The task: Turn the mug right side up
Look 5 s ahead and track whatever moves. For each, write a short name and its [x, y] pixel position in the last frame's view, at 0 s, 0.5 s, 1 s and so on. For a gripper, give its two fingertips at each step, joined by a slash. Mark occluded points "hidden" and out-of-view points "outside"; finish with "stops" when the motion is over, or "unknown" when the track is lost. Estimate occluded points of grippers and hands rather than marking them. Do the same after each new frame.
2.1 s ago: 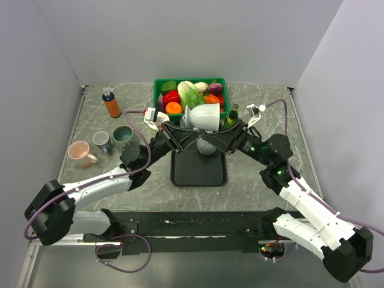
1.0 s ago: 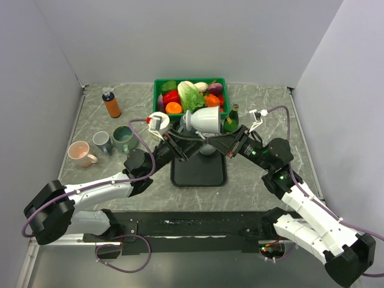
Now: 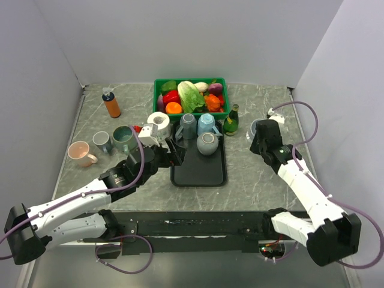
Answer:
white footed mug: [257, 130] [252, 141] [251, 144] hidden [251, 144] stops
tall slate grey mug: [187, 126] [187, 126] [187, 126] [187, 126] [187, 126] [187, 126] [188, 127] [188, 127] [188, 127] [193, 120] [194, 93]
robot's left gripper: [168, 149]/[186, 149] [164, 154]/[183, 153] [166, 153]/[185, 153] [172, 146]/[191, 148] [170, 134]/[188, 142] [172, 128]/[185, 136] [179, 126]/[186, 131] [182, 133]/[182, 133] [178, 135]/[179, 136] [186, 129]/[188, 130] [191, 107]/[191, 107]
robot's right gripper: [254, 144]/[257, 145] [250, 153]/[253, 154] [249, 155]/[252, 156] [244, 147]/[261, 153] [244, 138]/[264, 144] [244, 135]/[265, 141] [243, 135]/[263, 141] [244, 135]/[263, 141] [243, 135]/[262, 141] [233, 137]/[251, 140] [215, 136]/[222, 131]

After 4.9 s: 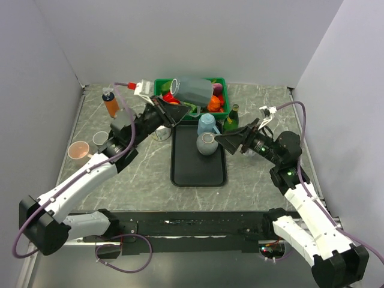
tall slate grey mug: [193, 92] [205, 103] [209, 112] [207, 114] [205, 117] [213, 119] [259, 118] hidden [275, 140] stops
robot's left gripper: [190, 107]/[190, 107] [202, 120]/[202, 120] [205, 129]/[205, 129] [205, 132]/[205, 132] [204, 133]/[205, 133] [198, 137]/[208, 143] [182, 142]/[198, 147] [180, 147]/[197, 153] [179, 147]/[196, 153] [180, 150]/[196, 155] [182, 153]/[198, 156]
robot's right gripper: [216, 137]/[224, 131] [211, 141]/[211, 132] [210, 136]/[209, 130] [207, 133]/[207, 133] [207, 135]/[207, 135] [214, 136]/[216, 136] [256, 132]/[260, 133] [281, 141]/[284, 143] [271, 147]/[274, 148] [268, 148]/[273, 150] [265, 139]/[282, 148]

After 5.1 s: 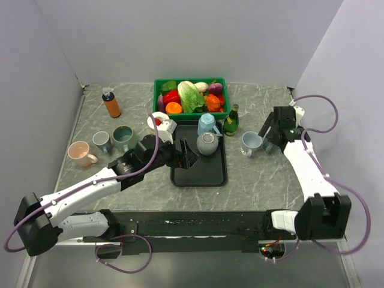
round grey mug: [207, 143] [207, 143] [207, 143] [207, 143] [205, 146] [202, 149] [201, 149] [200, 149] [199, 146] [197, 146] [184, 145]
robot's left gripper: [183, 154]/[199, 157] [196, 151]/[213, 152] [195, 152]/[211, 152] [191, 151]/[208, 151] [186, 155]/[202, 157] [183, 157]/[199, 159] [180, 157]/[196, 158] [180, 157]/[196, 158] [177, 157]/[193, 158] [175, 159]/[192, 160] [173, 161]/[188, 160]
robot's right gripper: [265, 134]/[283, 143] [230, 132]/[247, 134] [220, 130]/[226, 131] [216, 129]/[221, 130] [215, 135]/[219, 136] [217, 141]/[225, 141] [212, 149]/[226, 142] [208, 159]/[217, 151] [210, 153]/[213, 151] [207, 154]/[210, 152] [190, 149]/[193, 149]

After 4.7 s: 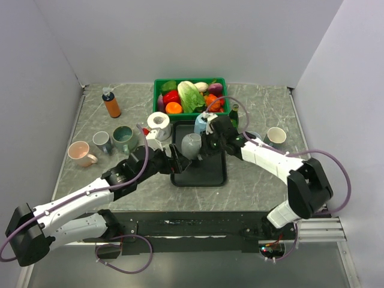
round grey mug: [191, 146] [177, 144] [170, 136] [168, 130] [165, 128] [164, 127] [167, 127] [169, 130] [164, 130] [154, 135] hidden
robot's left gripper: [174, 160]/[190, 160] [171, 161]/[185, 160] [170, 161]/[183, 159] [174, 154]/[184, 154] [174, 145]/[180, 145] [173, 143]/[178, 143] [172, 142]/[175, 141] [173, 145]/[174, 144] [168, 146]/[171, 145] [152, 150]/[156, 149] [142, 156]/[146, 156]
robot's right gripper: [200, 152]/[204, 151] [184, 150]/[186, 150] [180, 142]/[182, 144] [178, 137]/[179, 139] [177, 134]/[177, 135] [176, 136]/[177, 137] [175, 144]/[175, 145] [176, 148]/[177, 148] [176, 154]/[181, 156] [182, 154]/[191, 158] [190, 149]/[199, 153]

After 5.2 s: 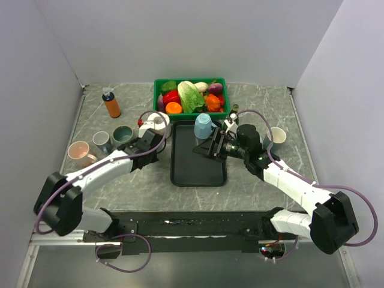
light blue faceted mug: [204, 125] [204, 125] [204, 125] [204, 125] [204, 125] [204, 125] [204, 125] [203, 126] [200, 128] [198, 131] [196, 134]
robot's left gripper: [147, 156]/[151, 155] [150, 153]/[154, 153] [147, 154]/[151, 154] [144, 154]/[154, 154] [142, 144]/[163, 144] [157, 138]/[177, 139] [159, 146]/[177, 148] [157, 148]/[175, 151] [157, 149]/[175, 153] [156, 151]/[174, 154] [162, 157]/[178, 159]
robot's right gripper: [194, 149]/[202, 154] [196, 150]/[205, 155] [197, 151]/[205, 156] [200, 152]/[212, 158] [207, 141]/[223, 142] [204, 137]/[220, 129] [205, 136]/[217, 125] [204, 134]/[212, 124] [208, 134]/[211, 131] [208, 135]/[210, 133] [203, 144]/[206, 144]

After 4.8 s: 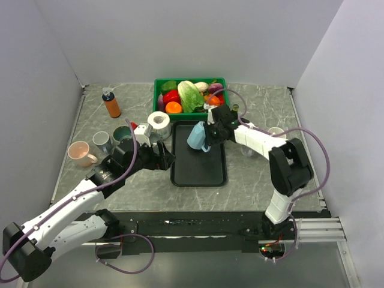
light blue faceted mug: [198, 136] [192, 130] [188, 126] [189, 125] [191, 126] [186, 131] [176, 138] [205, 143] [232, 140] hidden hidden
robot's left gripper: [157, 155]/[175, 157] [172, 156]/[185, 159] [182, 148]/[194, 149] [185, 141]/[191, 142] [188, 142]/[190, 142] [189, 144]/[190, 144] [168, 152]/[169, 152] [199, 156]/[201, 156] [226, 152]/[228, 152] [227, 154]/[229, 155] [228, 155]/[230, 156]
robot's right gripper: [206, 143]/[209, 142] [195, 138]/[197, 138] [191, 138]/[192, 139] [191, 138]/[192, 139] [191, 140]/[192, 141] [192, 144]/[196, 147] [205, 143]/[218, 144] [240, 134]/[256, 140] [257, 139]/[272, 146] [254, 145]/[270, 152] [267, 148]/[280, 158]

